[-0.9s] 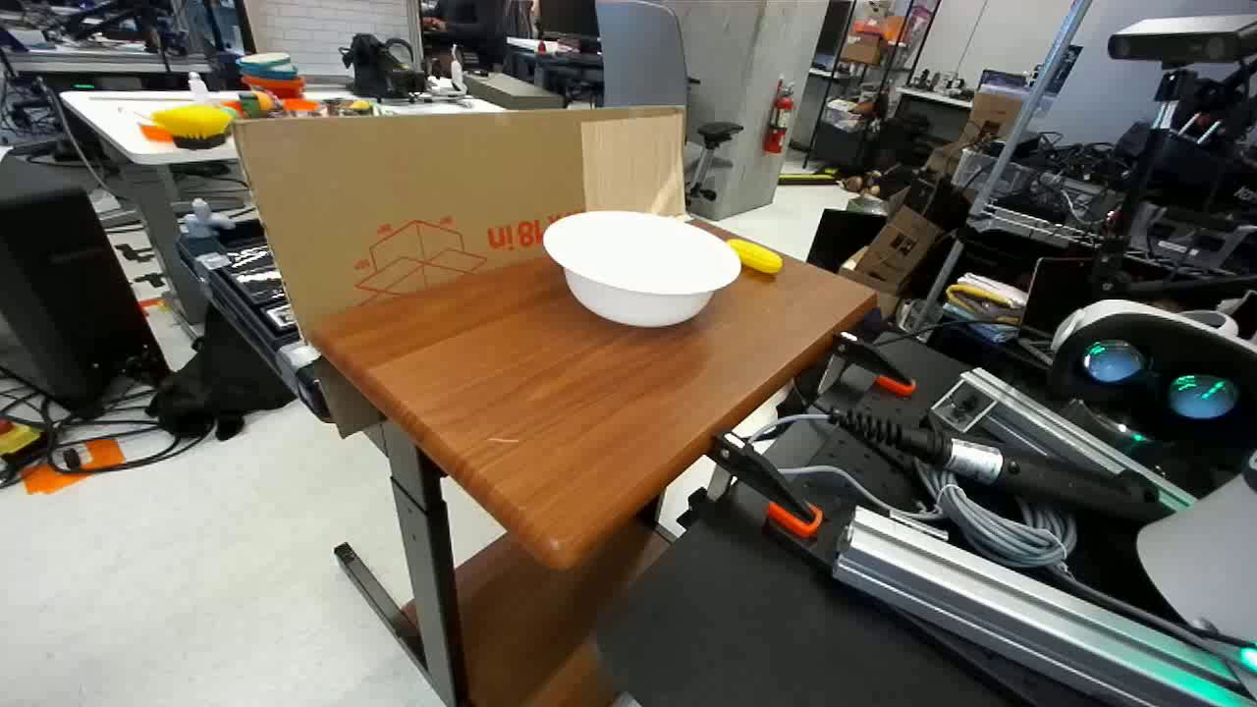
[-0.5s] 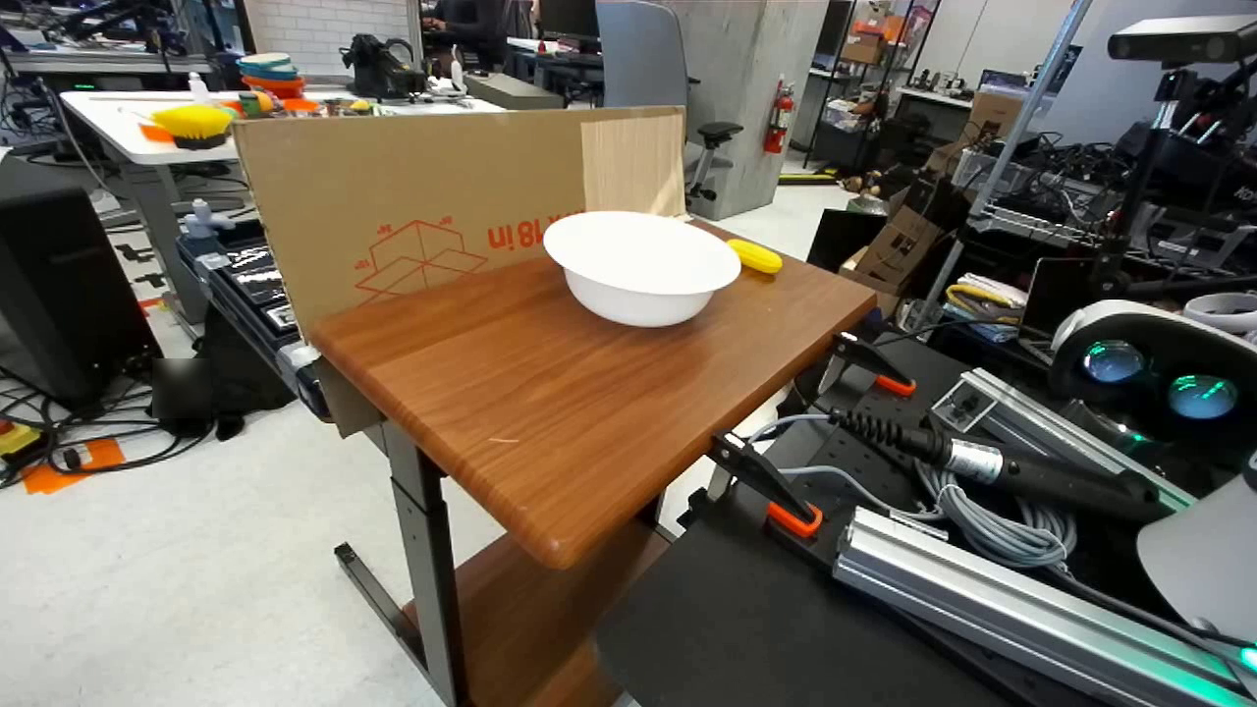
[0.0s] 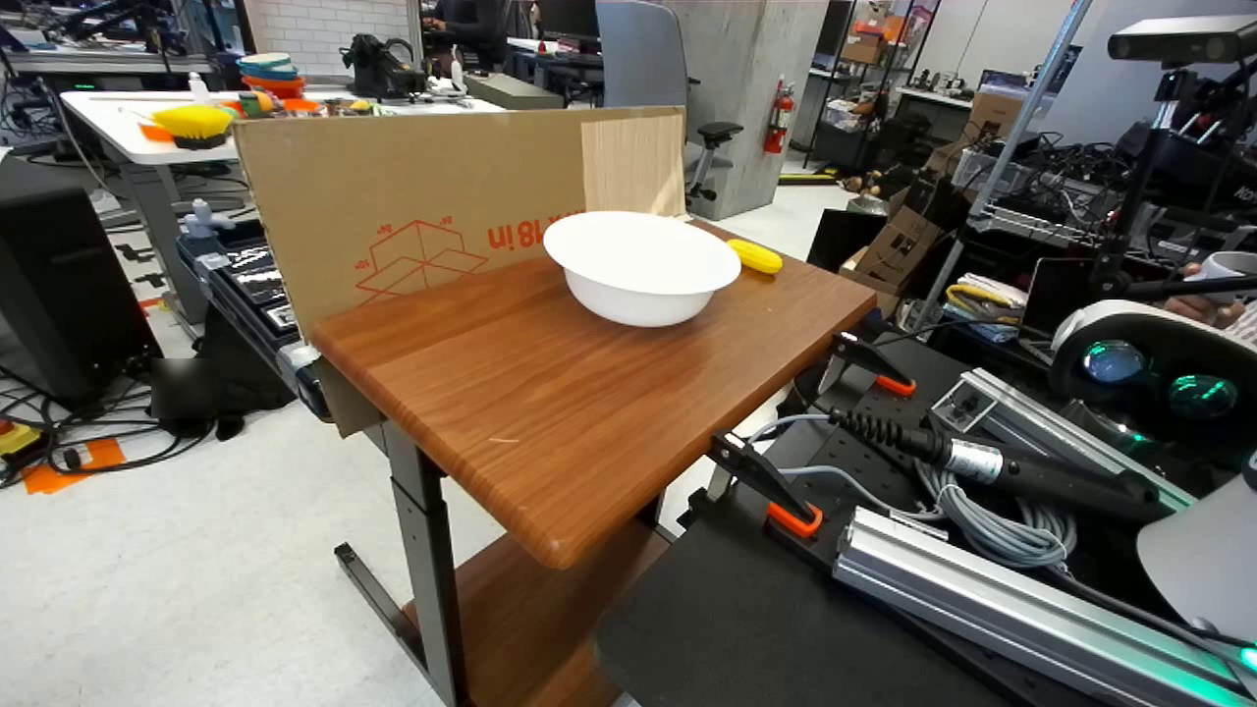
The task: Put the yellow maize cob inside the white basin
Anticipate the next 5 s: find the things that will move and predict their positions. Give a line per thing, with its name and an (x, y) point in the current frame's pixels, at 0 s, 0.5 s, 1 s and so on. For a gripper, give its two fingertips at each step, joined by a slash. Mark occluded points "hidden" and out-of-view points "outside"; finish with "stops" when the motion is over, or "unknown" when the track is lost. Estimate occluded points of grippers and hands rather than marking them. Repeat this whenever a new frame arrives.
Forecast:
yellow maize cob: (752, 255) (752, 255) (752, 255) (752, 255) (752, 255) (754, 255) (757, 255) (760, 255) (765, 214) (752, 152) (699, 181)
gripper: outside outside (854, 54)/(809, 43) (798, 133)/(749, 132) (782, 173)/(731, 174) (762, 210)/(710, 213) (777, 245)/(724, 250) (776, 257)/(745, 259) (767, 223)/(748, 223) (754, 139)/(735, 137) (689, 177)/(669, 178)

